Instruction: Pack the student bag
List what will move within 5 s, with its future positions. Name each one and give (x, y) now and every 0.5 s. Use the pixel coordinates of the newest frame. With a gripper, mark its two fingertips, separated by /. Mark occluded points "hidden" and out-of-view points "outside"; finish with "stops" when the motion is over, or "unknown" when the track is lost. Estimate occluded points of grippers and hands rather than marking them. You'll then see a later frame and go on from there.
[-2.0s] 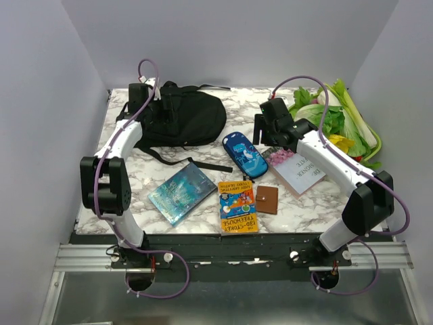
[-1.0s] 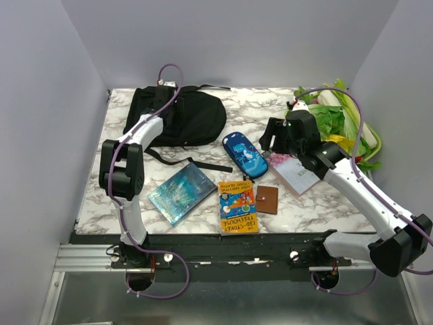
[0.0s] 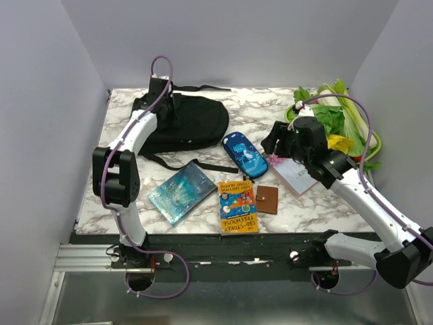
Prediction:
black backpack: (181, 123) (179, 114) (191, 146) (200, 191) (200, 195) stops
robot's left gripper: (171, 118)/(171, 118) (168, 84)/(168, 84) (188, 124)/(188, 124) (186, 186)/(189, 190) (177, 160)/(187, 168) (188, 175)/(196, 184) (197, 164)/(204, 175) (205, 171)/(214, 178) (211, 167)/(222, 173) (210, 171)/(221, 176) (216, 175)/(218, 176)
robot's right gripper: (262, 142)/(277, 144) (265, 144)/(279, 145) (270, 141)/(286, 142) (258, 143)/(274, 143) (225, 164)/(241, 162) (223, 192)/(237, 189) (225, 202)/(236, 200) (227, 203)/(238, 201) stops

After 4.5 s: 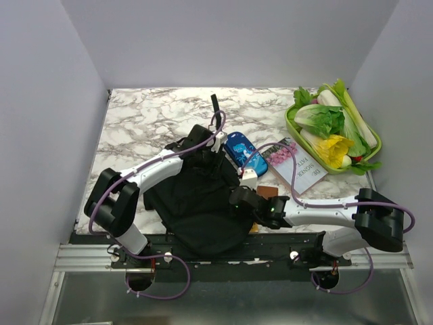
robot's left gripper: (210, 171)/(221, 176) (216, 174)/(219, 176) (220, 168)/(220, 168) (215, 170)/(216, 170) (210, 174)/(221, 179) (212, 173)/(224, 178) (216, 174)/(222, 177) (219, 175)/(219, 175) (212, 171)/(212, 171) (206, 172)/(206, 172) (199, 173)/(199, 173)
robot's right gripper: (229, 204)/(239, 201) (229, 204)/(239, 202) (233, 203)/(241, 201) (231, 196)/(245, 193) (235, 188)/(248, 187) (239, 191)/(250, 191) (242, 194)/(252, 193) (242, 193)/(252, 193) (242, 189)/(250, 189) (222, 178)/(234, 176) (222, 176)/(236, 174)

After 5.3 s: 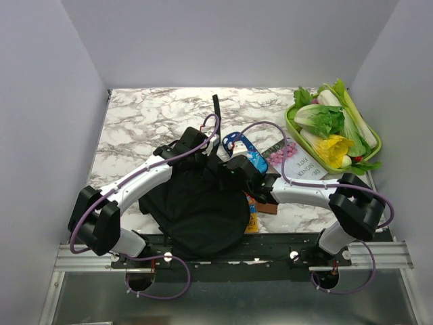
black backpack: (196, 198) (196, 198) (200, 194) (206, 181) (212, 174) (218, 167) (216, 167) (215, 167) (219, 170) (220, 172) (220, 173)
robot's left gripper: (201, 173)/(201, 173) (205, 169)/(205, 169) (205, 168)/(205, 168) (189, 165)/(189, 165) (174, 172)/(174, 172) (174, 172)/(174, 172) (193, 140)/(193, 140) (186, 141)/(186, 141) (214, 154)/(214, 154) (217, 167)/(222, 170) (217, 168)/(223, 174)
robot's right gripper: (218, 178)/(231, 175) (224, 182)/(233, 179) (232, 171)/(232, 171) (240, 162)/(240, 162) (247, 155)/(247, 155) (237, 145)/(256, 144) (218, 133)/(236, 135) (218, 152)/(233, 153) (228, 166)/(241, 168) (233, 173)/(233, 173) (232, 174)/(232, 174)

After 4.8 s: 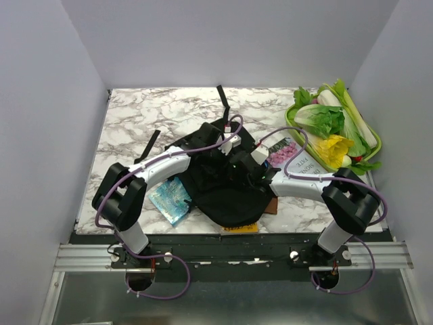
black backpack: (220, 173) (220, 173) (220, 173) (220, 173) (213, 171) (208, 169) stops
brown leather wallet: (267, 200) (267, 200) (267, 200) (267, 200) (267, 200) (267, 200) (267, 200) (265, 201) (262, 203) (259, 205) (258, 205)
yellow Treehouse book: (237, 207) (237, 207) (237, 207) (237, 207) (237, 207) (237, 207) (237, 207) (236, 207) (233, 207) (229, 207) (229, 207)
robot's left gripper: (220, 169)/(226, 175) (206, 163)/(212, 170) (207, 163)/(212, 170) (208, 166)/(209, 167) (200, 150)/(200, 150) (196, 151)/(196, 151) (197, 151)/(197, 151) stops
robot's right gripper: (233, 174)/(233, 174) (231, 174)/(231, 174) (230, 174)/(230, 174) (230, 174)/(230, 174) (227, 172)/(227, 173) (235, 164)/(248, 169) (268, 194)/(284, 204) (262, 189)/(275, 198) (262, 195)/(269, 200) (264, 199)/(269, 203) (265, 199)/(275, 204)

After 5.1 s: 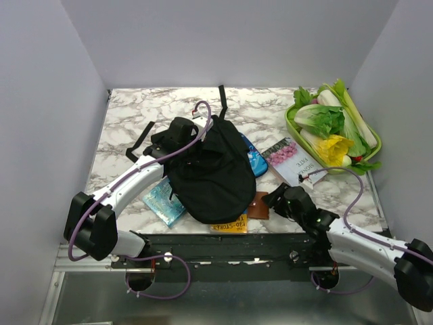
brown leather wallet: (258, 205) (253, 205) (247, 207) (245, 207) (249, 206) (252, 191) (242, 166) (217, 169) (206, 172) (205, 167) (209, 161)
yellow Treehouse book: (229, 207) (224, 206) (218, 206) stops
robot's right gripper: (263, 198)/(272, 204) (254, 197)/(263, 202) (252, 201)/(256, 203) (250, 201)/(252, 202) (252, 202)/(252, 202) (270, 199)/(270, 199) (245, 159)/(245, 159) (216, 161)/(216, 161) (214, 169)/(214, 169) (212, 160)/(212, 160) (216, 156)/(216, 156)

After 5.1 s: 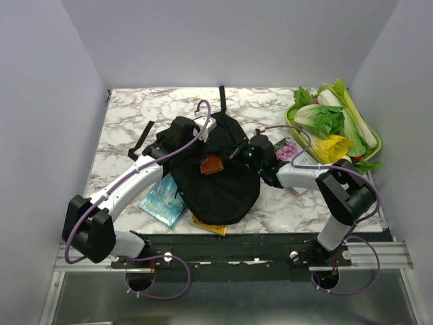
brown leather wallet: (210, 160) (212, 159) (211, 161) (209, 158) (205, 153) (204, 152) (204, 152) (204, 152) (202, 152) stops
robot's left gripper: (205, 155)/(205, 155) (207, 160)/(207, 160) (205, 163)/(205, 163) (204, 160)/(204, 160) (203, 158)/(203, 158) (202, 158)/(202, 158) (201, 158)/(201, 158) (201, 158)/(201, 158) (202, 158)/(202, 158) (200, 158)/(201, 158) (186, 148)/(190, 150)
robot's right gripper: (219, 154)/(219, 154) (214, 146)/(227, 155) (237, 154)/(238, 154) (224, 168)/(224, 168) (208, 157)/(208, 157) (207, 154)/(207, 154) (208, 157)/(208, 157) (210, 159)/(210, 159) (203, 154)/(203, 154) (211, 161)/(215, 162) (208, 166)/(215, 165)

